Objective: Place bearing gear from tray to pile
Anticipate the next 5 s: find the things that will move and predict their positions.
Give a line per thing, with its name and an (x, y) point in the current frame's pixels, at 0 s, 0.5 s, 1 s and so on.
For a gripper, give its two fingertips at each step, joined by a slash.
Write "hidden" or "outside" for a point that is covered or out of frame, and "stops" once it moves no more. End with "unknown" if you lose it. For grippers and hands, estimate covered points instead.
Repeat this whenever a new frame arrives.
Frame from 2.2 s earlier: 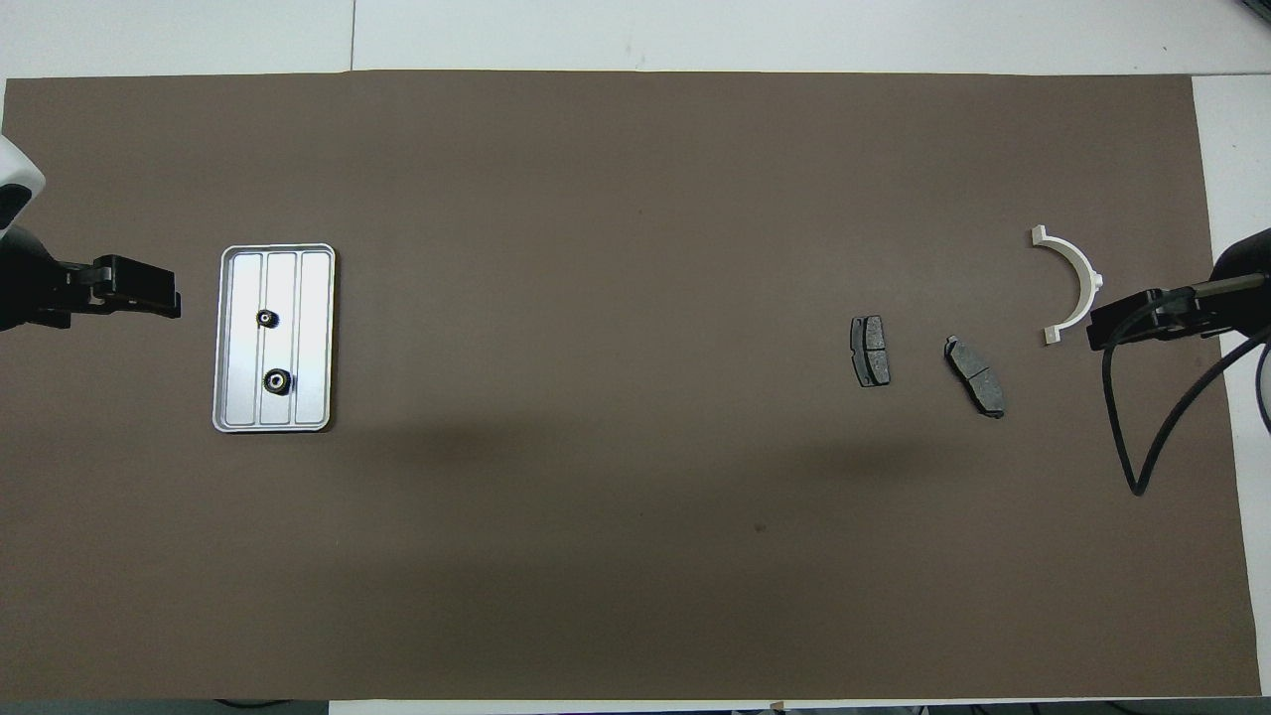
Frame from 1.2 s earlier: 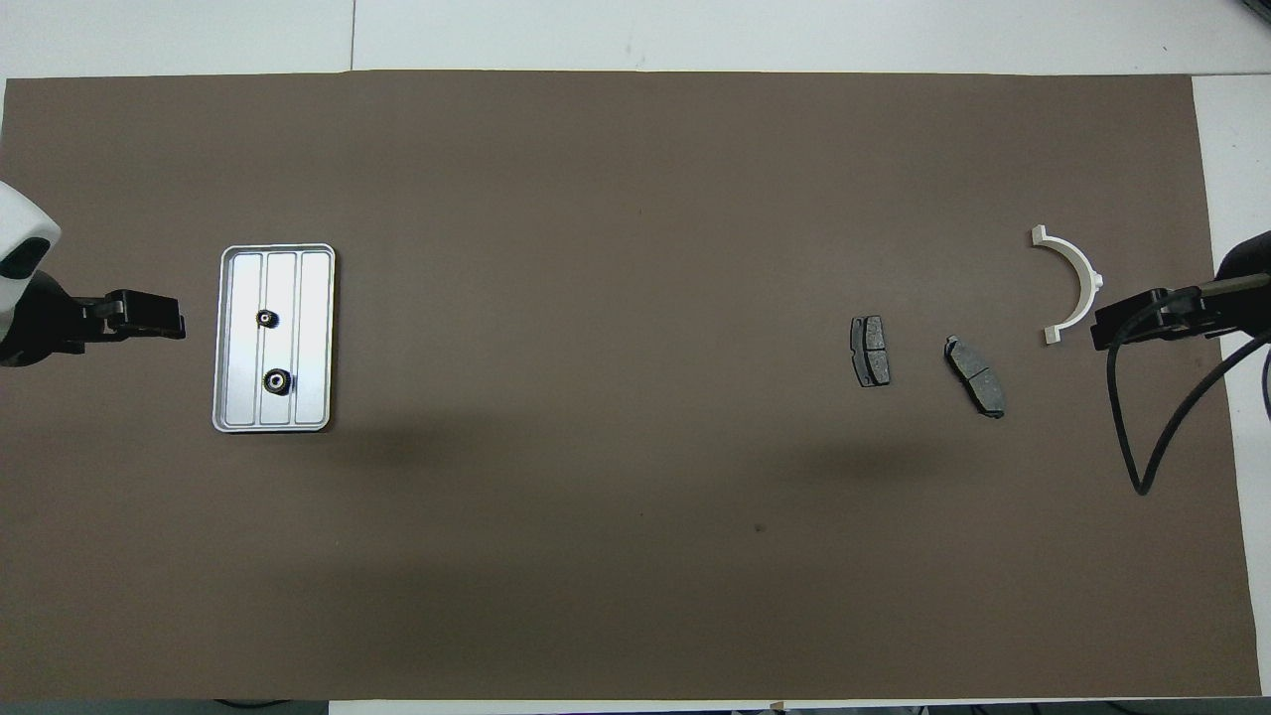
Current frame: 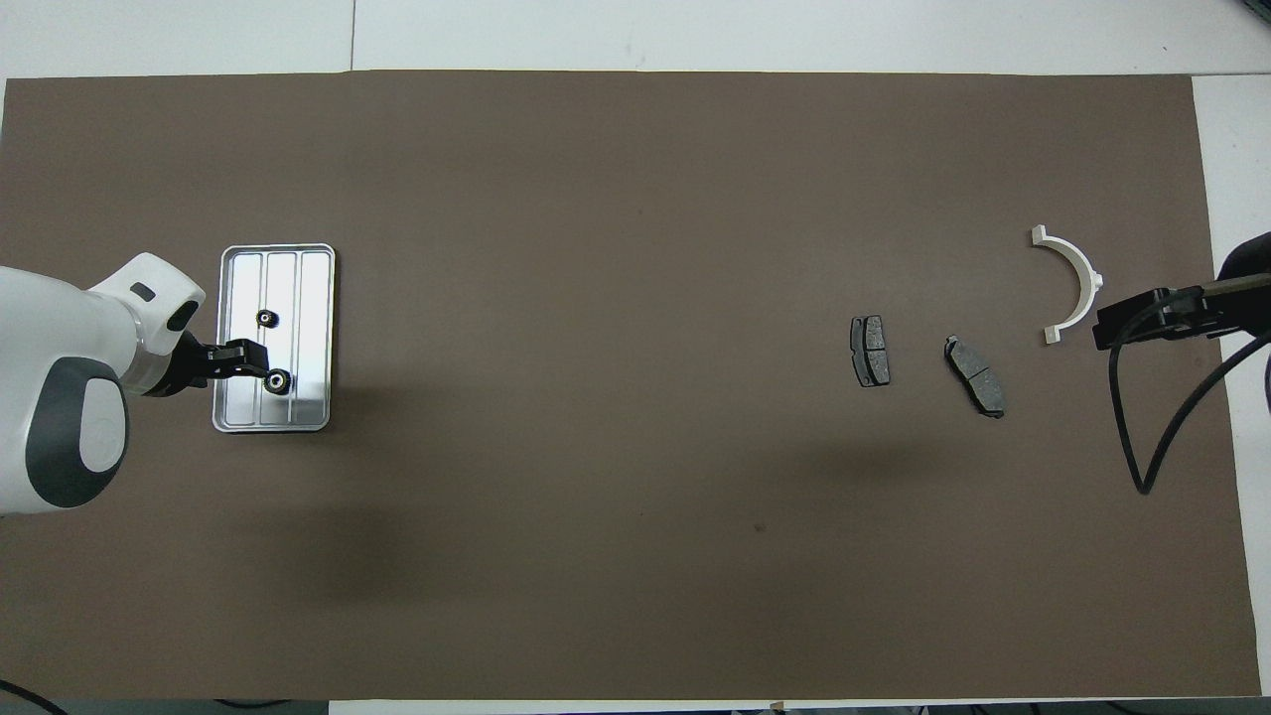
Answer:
larger black bearing gear: (276, 381) (276, 381) (276, 381) (281, 378) (343, 352) (411, 326) hidden hidden hidden hidden hidden
robot's left gripper: (262, 367)/(207, 377) (284, 367)/(232, 377) (289, 370)/(245, 379) (285, 373)/(260, 378) (318, 335)/(291, 343) (481, 325)/(455, 339) (615, 352)/(593, 367) (613, 339)/(592, 354) stops

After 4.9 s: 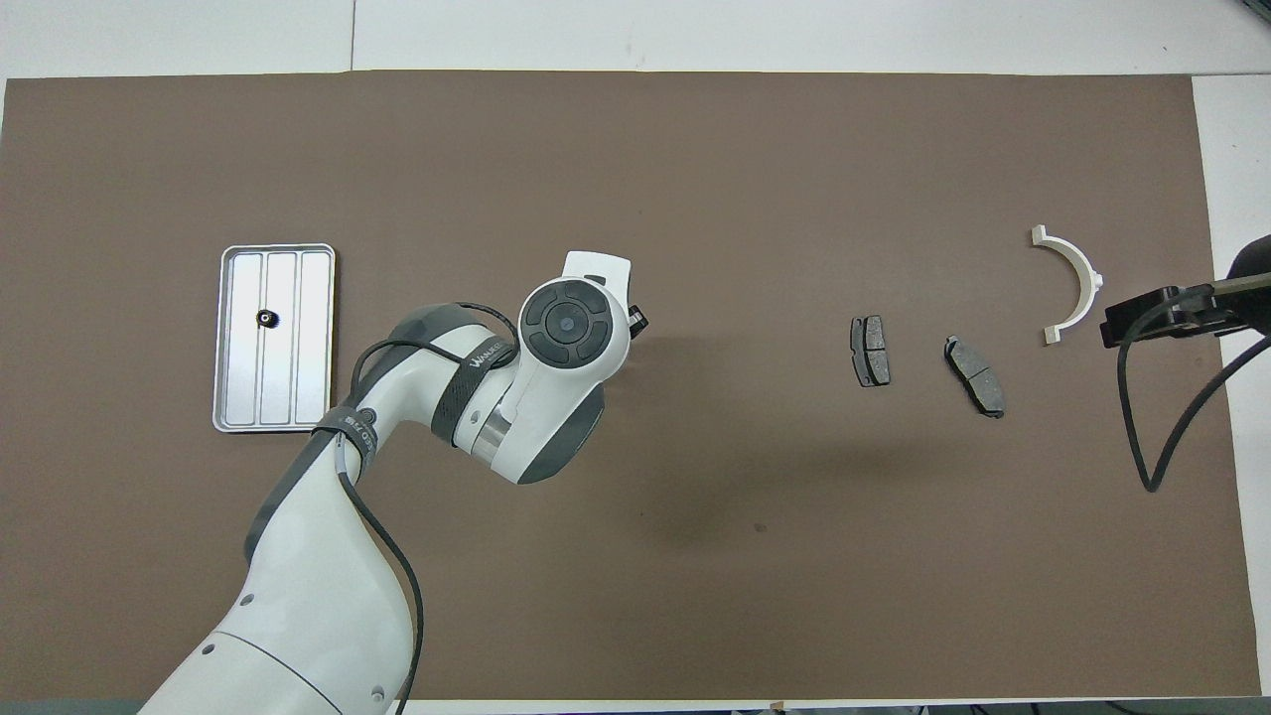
robot's left gripper: (606, 343)/(585, 358) (607, 341)/(584, 359) (591, 308)/(536, 352) (405, 297)/(326, 328) (286, 300)/(220, 315) (268, 305)/(238, 311) (262, 308)/(240, 313) (273, 304)/(229, 314) (275, 310)/(239, 318) (279, 316)/(244, 324) (278, 312)/(262, 316)
robot's right gripper: (1215, 324)/(1111, 334) (1215, 323)/(1112, 334) (1217, 323)/(1113, 334) (1214, 300)/(1111, 312) (1134, 227)/(1038, 241) (881, 193)/(796, 199) (669, 288)/(590, 290) (631, 304)/(559, 307) (625, 302)/(557, 304) (642, 326)/(578, 329) (643, 339)/(579, 343)

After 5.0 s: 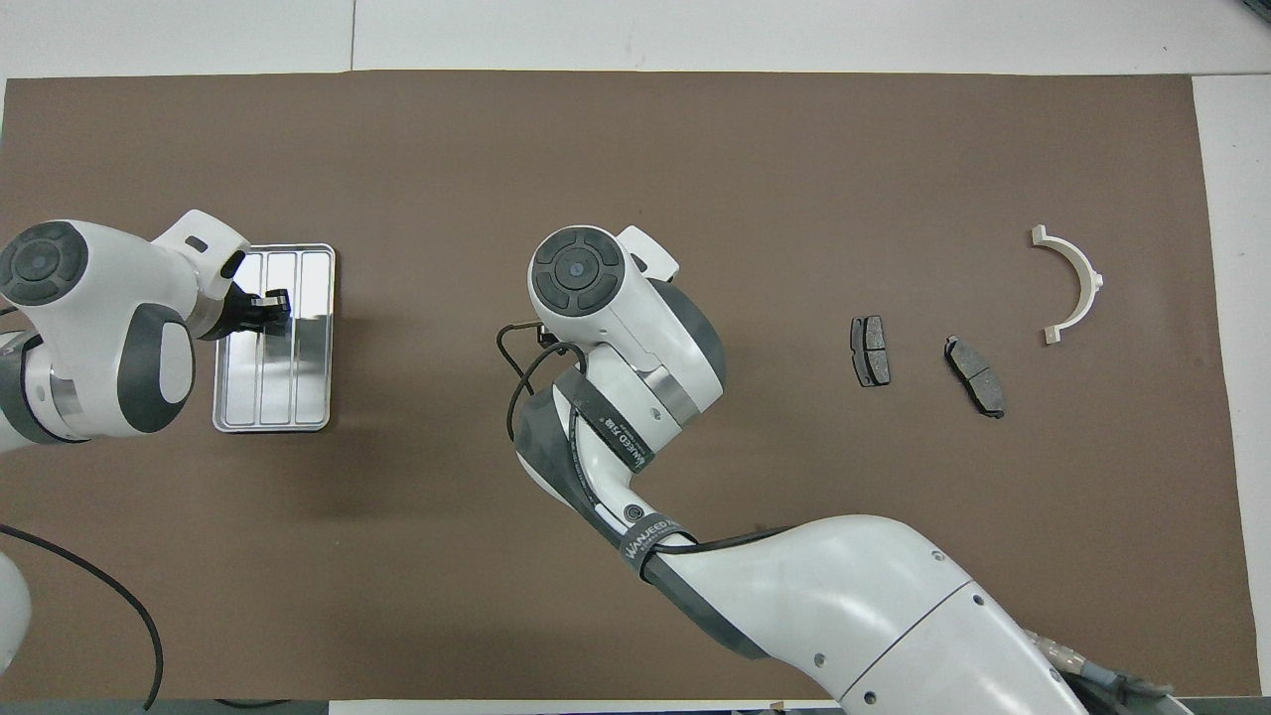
robot's left gripper: (278, 312)/(261, 316) (346, 286)/(328, 294) (328, 278)/(311, 287) (326, 277)/(308, 286) (328, 277)/(310, 286) (329, 277)/(311, 286) (369, 271)/(352, 280) (548, 304)/(532, 314) (597, 317)/(582, 326) stops
robot's right gripper: (643, 339)/(579, 343) (640, 345)/(577, 349) (635, 347)/(572, 352) (634, 350)/(572, 354) (631, 353)/(576, 357) (618, 354)/(590, 356) (650, 322)/(623, 324) (926, 205)/(895, 212) (1045, 223)/(1018, 232) (1007, 253)/(983, 262) (1001, 267)/(977, 274)

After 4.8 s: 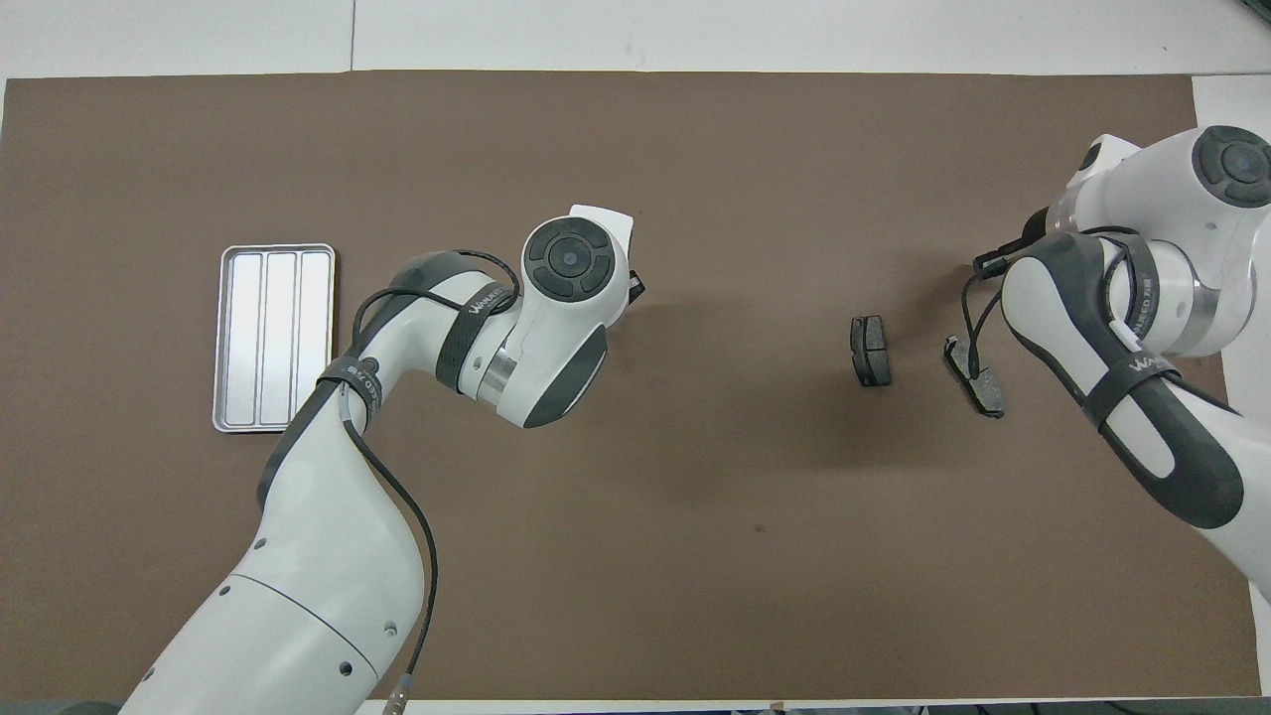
robot's left gripper: (599, 313)/(585, 322) (601, 310)/(580, 323) (525, 240)/(463, 289) (199, 267)/(98, 317) (115, 328)/outside (101, 308)/outside (107, 316)/outside stops
robot's right gripper: (1004, 261)/(981, 269) (995, 268)/(972, 275) (1010, 265)/(981, 275) (1009, 219)/(932, 239) (775, 279)/(698, 286) (645, 328)/(578, 331) (631, 323)/(566, 326) (624, 324)/(563, 327) (622, 318)/(566, 320) (623, 312)/(568, 314) (608, 313)/(591, 314)

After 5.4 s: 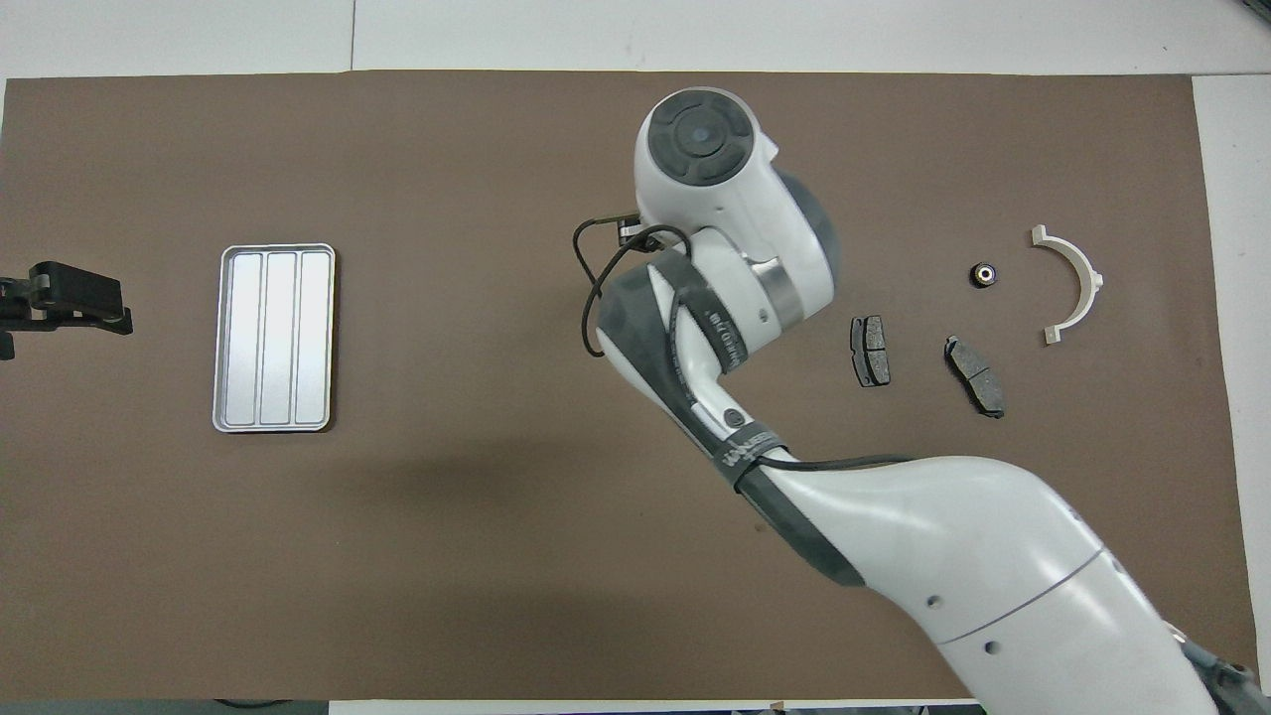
robot's right gripper: (687, 245)/(669, 247) (930, 177)/(910, 183) (949, 236)/(933, 243) (925, 262)/(909, 269) (919, 271)/(903, 278) (914, 273)/(898, 279) (973, 218)/(906, 241) (1076, 152)/(981, 180) (1176, 279)/(1065, 294) (1228, 332)/(1110, 338) (1224, 337)/(1108, 341)

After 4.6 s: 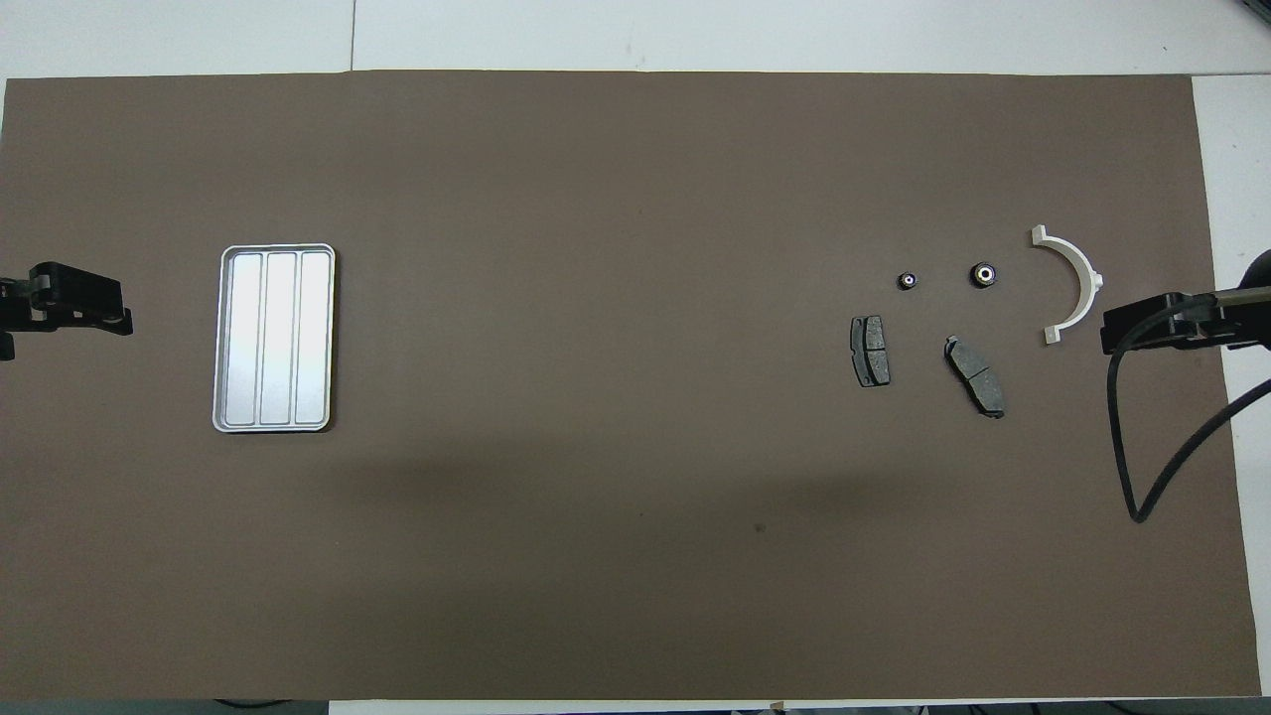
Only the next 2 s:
robot's right gripper: (1230, 335)/(1113, 339) (1214, 336)/(1100, 339) (1171, 336)/(1065, 337) stops

